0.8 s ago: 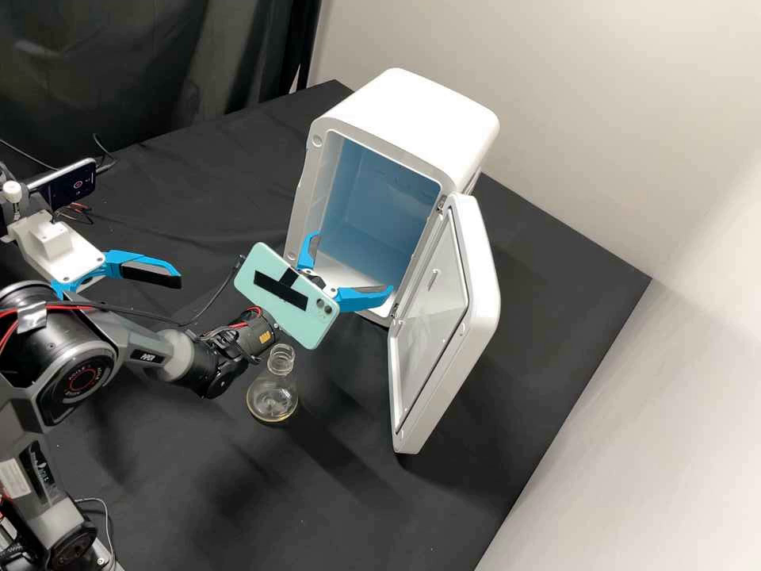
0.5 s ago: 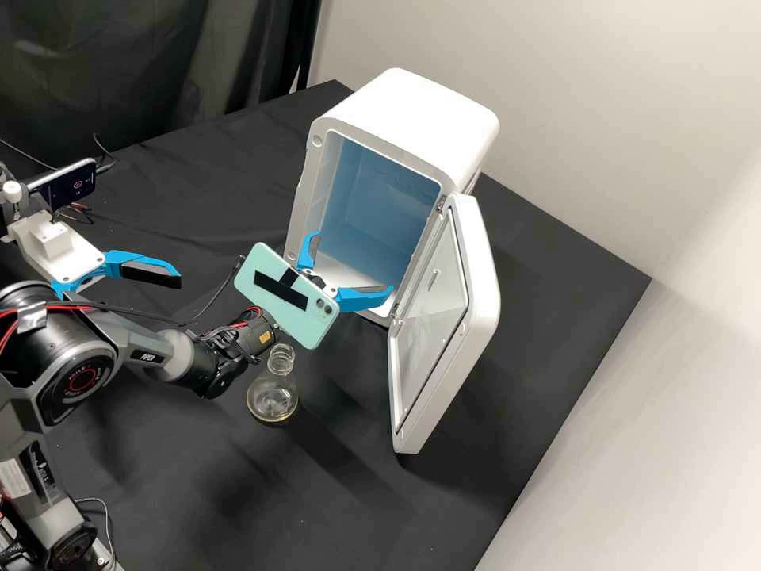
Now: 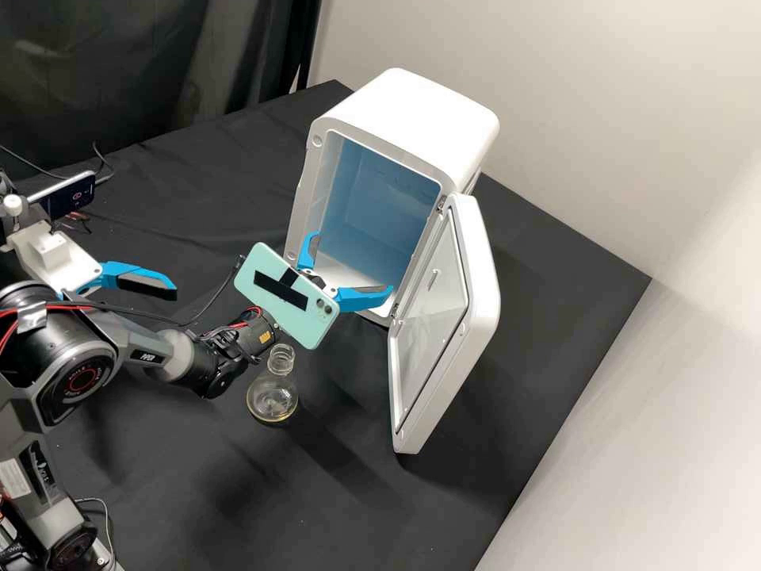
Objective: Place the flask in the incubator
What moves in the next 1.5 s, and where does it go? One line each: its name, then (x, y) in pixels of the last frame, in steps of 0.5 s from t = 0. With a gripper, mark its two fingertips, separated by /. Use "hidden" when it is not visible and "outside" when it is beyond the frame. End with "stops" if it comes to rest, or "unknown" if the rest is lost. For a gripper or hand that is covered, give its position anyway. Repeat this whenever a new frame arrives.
left gripper: (176, 295)/(95, 354) (168, 336)/(79, 387) (184, 337)/(98, 393) (205, 306)/(132, 365)

